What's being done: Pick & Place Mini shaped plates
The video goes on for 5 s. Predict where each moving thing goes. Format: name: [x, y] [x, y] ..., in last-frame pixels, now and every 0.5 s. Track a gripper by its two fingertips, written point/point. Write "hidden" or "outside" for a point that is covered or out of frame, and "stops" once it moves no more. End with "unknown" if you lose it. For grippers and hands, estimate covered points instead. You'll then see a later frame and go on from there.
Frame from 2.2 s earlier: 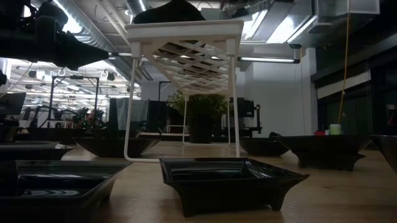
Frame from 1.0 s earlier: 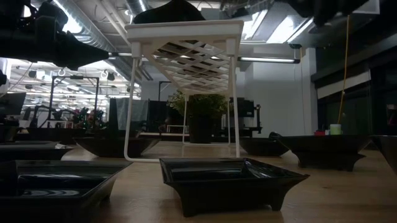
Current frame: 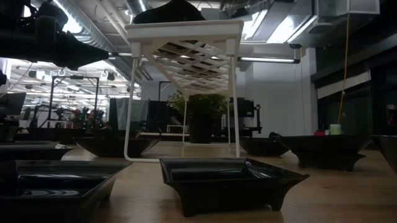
black curved plate: [390, 151] [389, 152] [389, 153] [387, 124] [384, 51] hidden hidden hidden [186, 10] [181, 13] [173, 16]

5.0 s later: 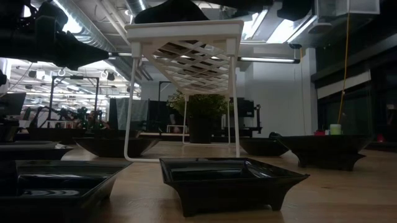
robot's right gripper: outside outside outside [229, 18]/[222, 24] [227, 7]/[222, 15] [290, 54]/[285, 57] [284, 114]/[286, 114] [285, 128]/[289, 131] [280, 130]/[285, 136] [278, 133]/[283, 139] [274, 137]/[279, 142]

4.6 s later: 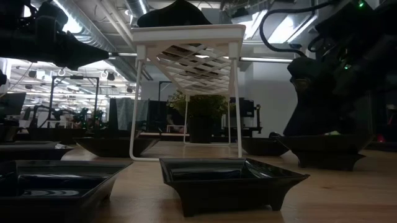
black shallow plate: [264, 146] [264, 146] [267, 146] [268, 134] [268, 114] [266, 79] [255, 43] [244, 22] hidden hidden [205, 52]
robot's right gripper: [277, 133]/[282, 138] [273, 138]/[278, 144] [275, 142]/[275, 142] [273, 134]/[273, 134] [276, 106]/[276, 106] [276, 80]/[276, 80] [261, 26]/[261, 26] [246, 32]/[246, 32] [217, 35]/[217, 35] [209, 50]/[209, 50] [210, 52]/[210, 53]

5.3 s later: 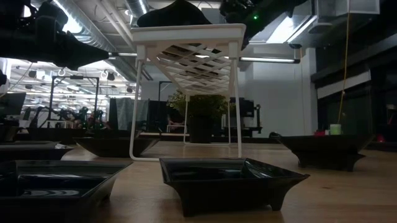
black shallow plate: [324, 147] [324, 147] [324, 147] [324, 147] [324, 147] [324, 147] [324, 147] [324, 147] [324, 147] [324, 146] [323, 129]
robot's right gripper: [210, 52]/[210, 53] [206, 46]/[206, 46] [205, 25]/[204, 31] outside outside outside [369, 74]/[333, 78] [377, 135]/[340, 127] [359, 142]/[337, 134] [348, 138]/[346, 137] [345, 123]/[344, 123]

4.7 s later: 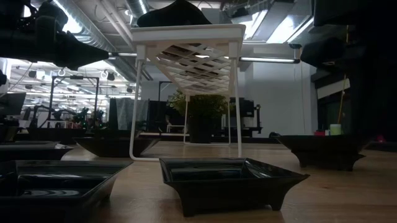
black shallow plate: [323, 146] [323, 117] [317, 78] [302, 46] [280, 34] [250, 31] [220, 30] hidden [195, 48] stops
robot's right gripper: [347, 137]/[345, 136] [343, 110]/[342, 110] [332, 60]/[332, 60] [318, 31]/[318, 31] [287, 21]/[287, 21] [258, 31]/[258, 31] [231, 32]/[231, 32] [206, 22]/[206, 22] [212, 49]/[212, 49] [212, 54]/[211, 54] [212, 56]/[212, 56]

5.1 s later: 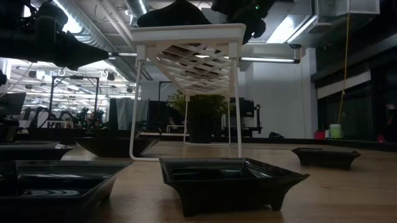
robot's right gripper: [213, 56]/[211, 56] [219, 59]/[218, 60] [227, 49]/[224, 53] [260, 45]/[253, 50] [293, 35]/[282, 39] [330, 8]/[317, 19] [335, 17]/[320, 27] [338, 86]/[323, 84] [338, 127]/[325, 118] [324, 157]/[317, 146] [317, 156]/[316, 154]

